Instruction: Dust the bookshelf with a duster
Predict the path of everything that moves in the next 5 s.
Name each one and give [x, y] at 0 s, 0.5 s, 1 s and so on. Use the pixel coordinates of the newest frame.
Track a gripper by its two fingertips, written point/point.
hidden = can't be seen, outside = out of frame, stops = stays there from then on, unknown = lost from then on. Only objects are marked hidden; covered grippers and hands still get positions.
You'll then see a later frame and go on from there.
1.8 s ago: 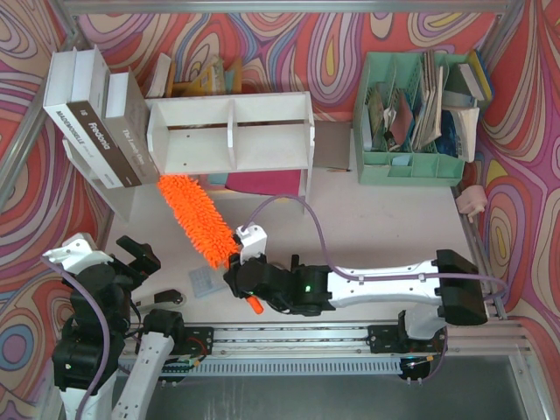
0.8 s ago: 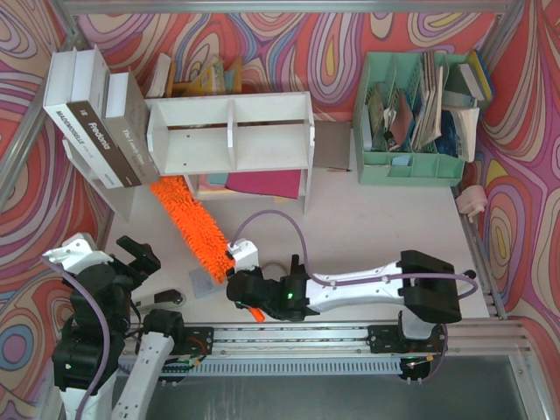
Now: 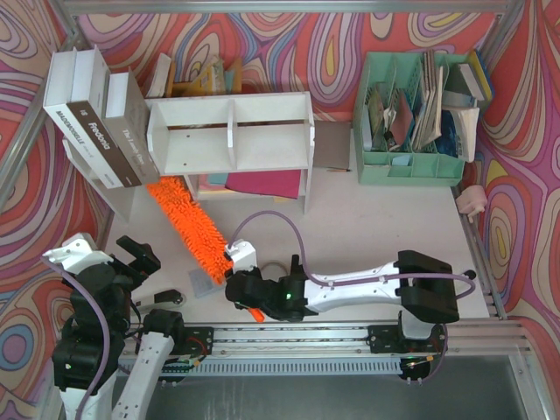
orange duster: [204, 244] [186, 243] [180, 242] [203, 242] [173, 247] [186, 252] [206, 245] [221, 248] [227, 244] [224, 251] [216, 237]
robot's right gripper: [230, 290]/[237, 285] [216, 284]/[223, 279] [206, 287]/[212, 282] [225, 282]/[232, 278] [207, 295]/[213, 290] [219, 298]/[225, 293] [236, 289]/[243, 285] [254, 291]/[261, 286] [270, 291]/[276, 285] [276, 289]/[281, 281] [267, 286]/[272, 278]

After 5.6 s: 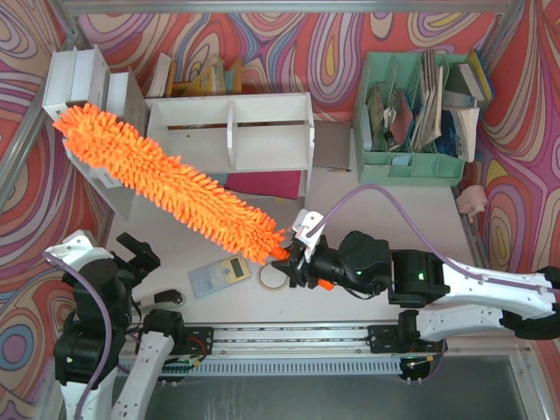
orange duster: [207, 210] [214, 230] [210, 228] [214, 243] [224, 251] [228, 258] [225, 261] [223, 262] [224, 253] [231, 240] [237, 234]
robot's left gripper: [114, 265]/[146, 243] [114, 265]/[146, 244] [114, 265]/[146, 244] [114, 265]/[146, 244] [126, 258]/[152, 234] [166, 255]/[181, 229] [183, 243]/[186, 237] [182, 242]/[182, 241] [185, 240]/[185, 237] [193, 231]/[193, 227] [200, 231]/[200, 227]
robot's right gripper: [272, 263]/[277, 254] [279, 286]/[283, 277] [273, 265]/[278, 257] [272, 283]/[277, 275] [287, 285]/[291, 277] [290, 295]/[293, 287] [288, 296]/[291, 288] [286, 293]/[289, 285] [287, 278]/[292, 269] [295, 259]/[301, 250] [298, 243]/[309, 232]

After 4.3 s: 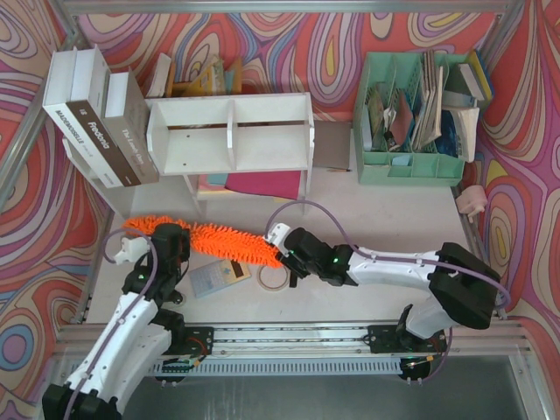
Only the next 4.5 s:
orange duster: [227, 244] [236, 234] [240, 236] stops
robot's left gripper: [188, 234]/[188, 230] [198, 228]/[198, 224] [201, 239]/[202, 227] [194, 244]/[198, 215] [164, 235]/[188, 214] [153, 237]/[183, 226] [156, 220]/[184, 212] stops
robot's right gripper: [291, 263]/[297, 254] [299, 247]/[307, 237] [293, 229]/[316, 212] [308, 222]/[337, 208] [322, 214]/[354, 207] [351, 195]/[384, 196] [363, 197]/[394, 200] [376, 202]/[405, 207] [365, 205]/[392, 206] [362, 201]/[390, 201]

